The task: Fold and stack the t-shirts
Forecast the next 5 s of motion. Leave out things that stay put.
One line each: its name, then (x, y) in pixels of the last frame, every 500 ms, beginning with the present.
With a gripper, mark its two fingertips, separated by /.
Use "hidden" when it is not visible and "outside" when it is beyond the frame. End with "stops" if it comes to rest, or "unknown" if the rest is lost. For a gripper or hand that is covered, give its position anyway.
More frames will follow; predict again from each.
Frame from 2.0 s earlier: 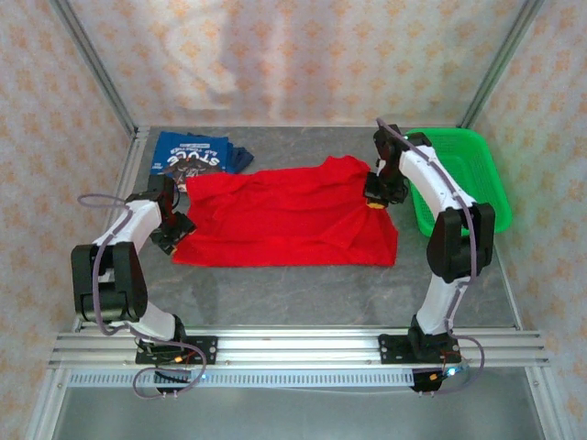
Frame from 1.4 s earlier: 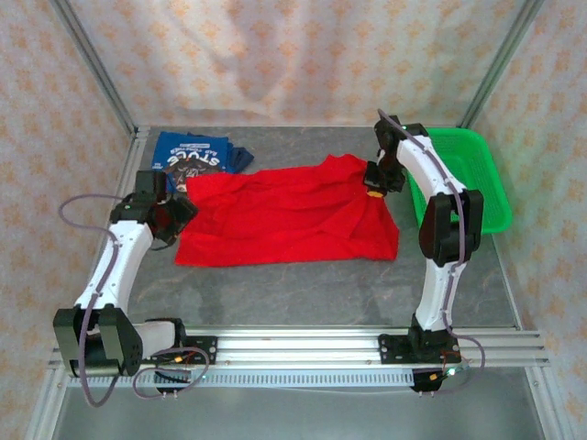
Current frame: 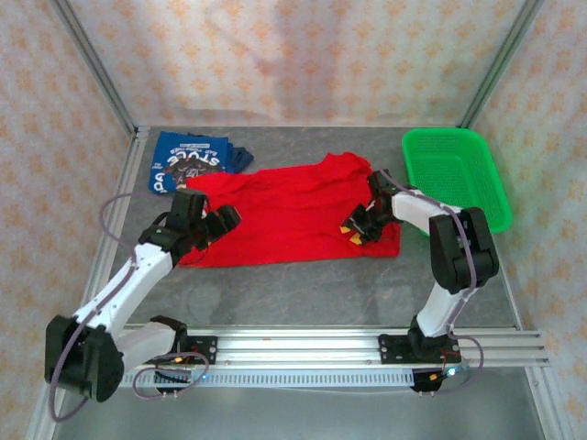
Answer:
red t-shirt: (291, 214) (291, 214) (291, 214) (291, 214) (291, 214) (291, 214) (292, 218) (299, 235) stops
robot's left gripper: (214, 232)/(235, 218) (190, 222)/(219, 209) (191, 230)/(222, 222) (191, 245)/(224, 235) (182, 278)/(211, 260) (178, 278)/(203, 259) (178, 278)/(200, 262) (172, 296)/(194, 276) (244, 213)/(273, 205) (329, 226)/(348, 230) (333, 226)/(345, 229)
robot's right gripper: (344, 231)/(351, 238) (348, 232)/(348, 232) (342, 207)/(342, 207) (325, 185)/(334, 193) (365, 207)/(380, 221) (378, 247)/(391, 257) (396, 252)/(396, 252) (403, 279)/(406, 282) (387, 240)/(406, 258) (384, 218)/(407, 237) (379, 234)/(400, 254)

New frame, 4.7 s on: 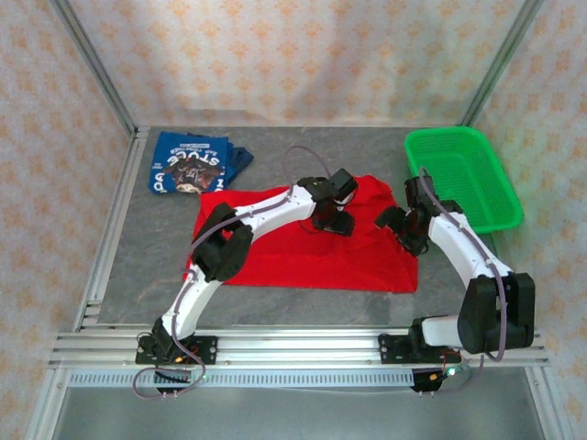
red t-shirt: (301, 237) (301, 237) (300, 237) (300, 236) (301, 237) (305, 241) (306, 248) stops
robot's left gripper: (331, 228)/(346, 232) (334, 230)/(343, 231) (332, 230)/(332, 230) (319, 225)/(324, 225) (261, 195)/(284, 189) (225, 251)/(244, 244) (217, 270)/(235, 262) (203, 239)/(222, 222) (206, 231)/(216, 214) stops
robot's right gripper: (381, 226)/(403, 245) (379, 237)/(400, 257) (384, 247)/(402, 268) (386, 253)/(403, 273) (380, 225)/(400, 246) (363, 243)/(383, 258) (376, 260)/(397, 277) (368, 219)/(393, 235) (357, 202)/(383, 216) stops

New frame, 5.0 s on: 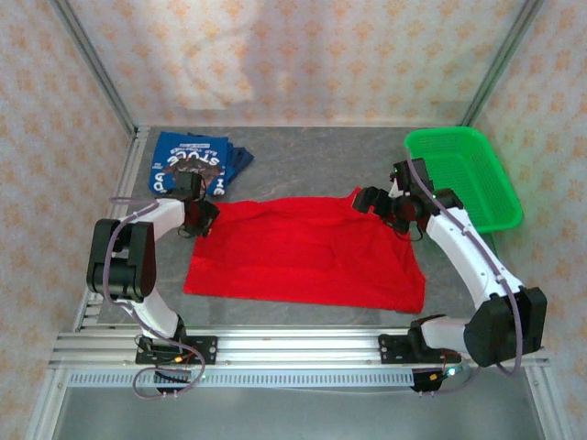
robot's left gripper: (209, 228)/(215, 217) (212, 218)/(213, 217) (209, 203)/(209, 203) (193, 195)/(193, 195) (192, 204)/(192, 204) (192, 206)/(192, 206) (192, 206)/(192, 206) (191, 200)/(191, 200) (191, 195)/(191, 195) (191, 194)/(191, 194) (187, 209)/(187, 209)
robot's right gripper: (358, 206)/(384, 220) (359, 209)/(386, 223) (383, 198)/(406, 216) (384, 195)/(401, 207) (380, 193)/(391, 207) (381, 194)/(388, 206) (385, 195)/(385, 195) (381, 164)/(381, 164) (374, 152)/(374, 152) (370, 147)/(370, 147) (376, 177)/(376, 178)

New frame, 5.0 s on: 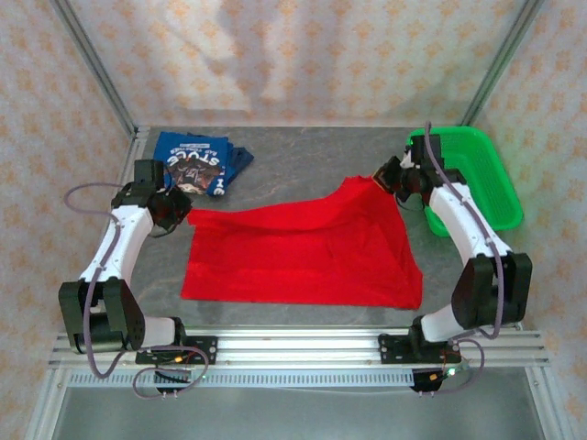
red t-shirt: (307, 250) (305, 257) (304, 262) stops
robot's left gripper: (187, 210)/(187, 210) (187, 226)/(187, 226) (188, 245)/(188, 245) (188, 251)/(188, 251) (183, 252)/(187, 248) (180, 218)/(199, 202) (209, 220)/(235, 217) (210, 230)/(244, 237) (199, 234)/(235, 243) (199, 241)/(234, 249) (208, 241)/(244, 246)
robot's right gripper: (376, 178)/(376, 178) (380, 209)/(380, 209) (384, 243)/(384, 243) (386, 263)/(386, 263) (391, 272)/(396, 277) (379, 245)/(391, 258) (361, 239)/(373, 244) (356, 243)/(368, 244) (358, 244)/(358, 244) (350, 254)/(351, 254) (350, 248)/(364, 250)

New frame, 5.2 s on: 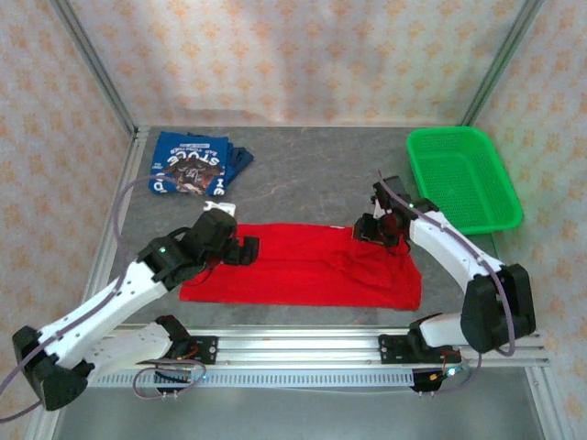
red t-shirt: (303, 264) (303, 264) (303, 264) (303, 264) (303, 264) (303, 264) (303, 264) (303, 264) (303, 264) (303, 264) (296, 253)
robot's left gripper: (217, 238)/(252, 243) (269, 230)/(300, 235) (323, 244)/(348, 252) (333, 264)/(350, 263) (337, 265)/(352, 261) (341, 267)/(341, 267) (338, 278)/(338, 278) (321, 294)/(343, 287) (267, 232)/(292, 222) (216, 226)/(242, 220) (205, 240)/(219, 237)
robot's right gripper: (358, 236)/(370, 239) (377, 240)/(382, 241) (385, 213)/(392, 215) (379, 211)/(395, 217) (376, 208)/(398, 216) (371, 216)/(391, 226) (366, 224)/(386, 236) (367, 225)/(387, 235) (366, 230)/(386, 242) (363, 254)/(383, 267) (364, 258)/(380, 268)

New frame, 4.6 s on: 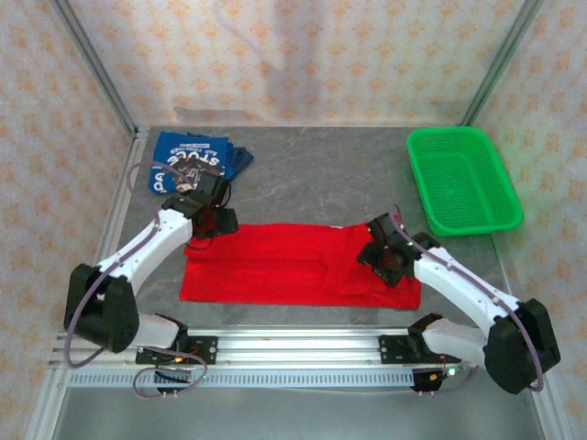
red t-shirt: (303, 264) (293, 249) (284, 234) (289, 229) (313, 232) (326, 234) (326, 235) (326, 231) (327, 214) stops
robot's left gripper: (211, 229)/(231, 224) (203, 244)/(217, 240) (204, 267)/(214, 260) (232, 283)/(244, 276) (290, 291)/(301, 284) (284, 311)/(306, 299) (274, 256)/(293, 247) (295, 225)/(310, 221) (299, 198)/(318, 192) (275, 193)/(303, 182) (285, 302)/(307, 297)
robot's right gripper: (365, 260)/(384, 273) (365, 244)/(380, 255) (333, 172)/(350, 180) (303, 161)/(325, 170) (341, 190)/(366, 203) (364, 256)/(387, 273) (355, 264)/(371, 275) (350, 244)/(362, 250) (341, 204)/(356, 213) (375, 245)/(395, 260) (376, 280)/(390, 291)

